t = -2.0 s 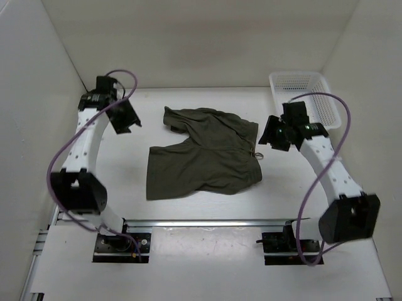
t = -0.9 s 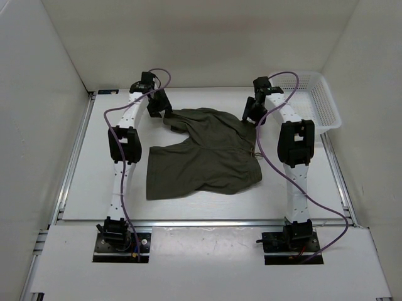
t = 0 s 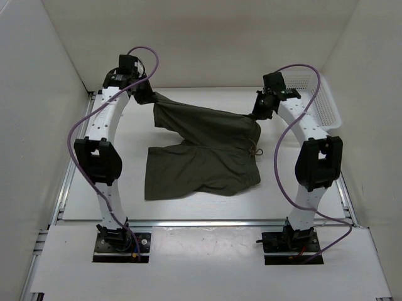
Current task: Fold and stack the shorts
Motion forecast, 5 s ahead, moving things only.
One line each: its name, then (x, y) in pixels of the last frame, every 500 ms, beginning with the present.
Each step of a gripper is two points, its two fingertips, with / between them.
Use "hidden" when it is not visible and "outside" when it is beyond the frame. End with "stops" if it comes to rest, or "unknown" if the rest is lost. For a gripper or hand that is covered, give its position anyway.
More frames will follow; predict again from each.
robot's left gripper: (156, 100)/(156, 100) (154, 103)/(154, 103) (137, 125)/(149, 118) (150, 133)/(159, 129) (156, 132)/(156, 132) (149, 151)/(151, 150) (138, 142)/(150, 138) (142, 125)/(155, 119) (145, 116)/(158, 109) (146, 116)/(158, 109) (156, 114)/(156, 114)
robot's right gripper: (253, 117)/(253, 118) (251, 116)/(251, 116) (238, 116)/(255, 120) (241, 129)/(257, 134) (242, 133)/(258, 137) (241, 138)/(257, 142) (245, 146)/(260, 149) (242, 124)/(254, 127) (238, 111)/(248, 115) (238, 115)/(245, 118) (240, 117)/(240, 117)

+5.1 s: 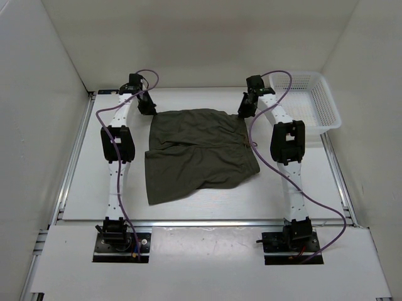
olive green shorts: (200, 152) (199, 151) (199, 151) (199, 158) (202, 166) (202, 167) (203, 167) (204, 170) (204, 171) (207, 173) (209, 174)
robot's left gripper: (156, 114)/(156, 114) (148, 104)/(148, 104) (142, 106)/(142, 106) (138, 129)/(138, 129) (144, 184)/(155, 178) (146, 171)/(155, 166) (147, 185)/(156, 180) (150, 187)/(163, 182) (159, 195)/(159, 195) (157, 194)/(157, 194) (147, 189)/(166, 181)
robot's right gripper: (240, 117)/(240, 117) (243, 107)/(243, 107) (247, 110)/(247, 110) (251, 126)/(251, 126) (252, 155)/(264, 158) (253, 140)/(254, 140) (248, 167)/(248, 167) (244, 148)/(259, 152) (250, 167)/(252, 168) (256, 175)/(256, 175) (257, 156)/(277, 162)

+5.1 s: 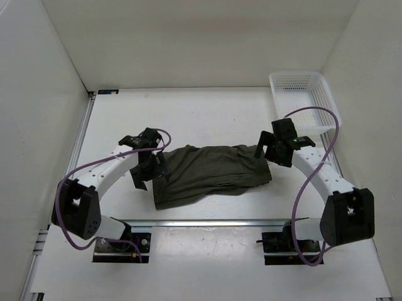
olive green shorts: (210, 174) (210, 174) (209, 174) (210, 169) (203, 167) (197, 170) (190, 172) (185, 173) (182, 174) stops
robot's left gripper: (147, 188)/(166, 180) (149, 189)/(164, 183) (153, 188)/(166, 182) (161, 178)/(174, 173) (162, 178)/(173, 173) (156, 163)/(157, 162) (153, 174)/(153, 174) (154, 173)/(154, 173) (154, 173)/(154, 173) (139, 150)/(151, 144) (164, 169)/(176, 166)
robot's right gripper: (258, 157)/(278, 163) (253, 169)/(266, 174) (260, 169)/(260, 169) (263, 148)/(263, 148) (238, 138)/(238, 138) (219, 146)/(219, 146) (208, 148)/(208, 148) (186, 152)/(186, 152) (170, 169)/(186, 159) (197, 159)/(201, 158) (204, 164)/(218, 161)

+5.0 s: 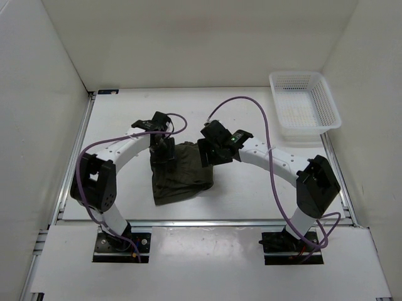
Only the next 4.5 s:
robot's left gripper: (164, 169)/(176, 166) (170, 175)/(175, 173) (169, 167)/(169, 167) (158, 179)/(158, 179) (157, 180)/(157, 180) (163, 158)/(164, 158) (181, 153)/(181, 153) (168, 158)/(168, 158) (159, 138)/(161, 138) (114, 140)/(135, 131)
robot's right gripper: (204, 164)/(218, 161) (206, 164)/(222, 162) (204, 161)/(222, 161) (196, 172)/(206, 172) (204, 171)/(204, 171) (211, 168)/(230, 166) (237, 161)/(257, 163) (240, 163)/(260, 165) (250, 149)/(272, 152) (277, 148)/(302, 154)

